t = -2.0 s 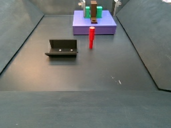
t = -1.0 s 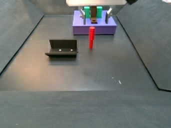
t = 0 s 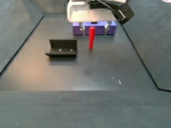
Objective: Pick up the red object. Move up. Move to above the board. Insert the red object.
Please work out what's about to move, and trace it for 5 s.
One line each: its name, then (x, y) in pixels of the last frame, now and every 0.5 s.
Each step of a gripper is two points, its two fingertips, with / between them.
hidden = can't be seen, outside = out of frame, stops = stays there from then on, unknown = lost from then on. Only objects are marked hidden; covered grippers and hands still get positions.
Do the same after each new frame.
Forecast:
red peg: (92, 37) (95, 36) (93, 35) (92, 34) (92, 23) (94, 7) hidden hidden hidden hidden (93, 3)
gripper: (84, 36)/(103, 35) (90, 35)/(98, 35) (88, 34)/(97, 33) (87, 33)/(96, 33) (87, 23)/(96, 23) outside outside outside outside outside outside

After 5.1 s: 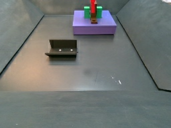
red peg: (93, 4) (92, 7) (93, 10) (94, 11) (94, 13) (94, 15) stops
gripper: outside (87, 3)/(95, 2) (88, 8)/(95, 8) (90, 7)/(97, 7) (90, 11)/(97, 10) (89, 14)/(96, 14) stops

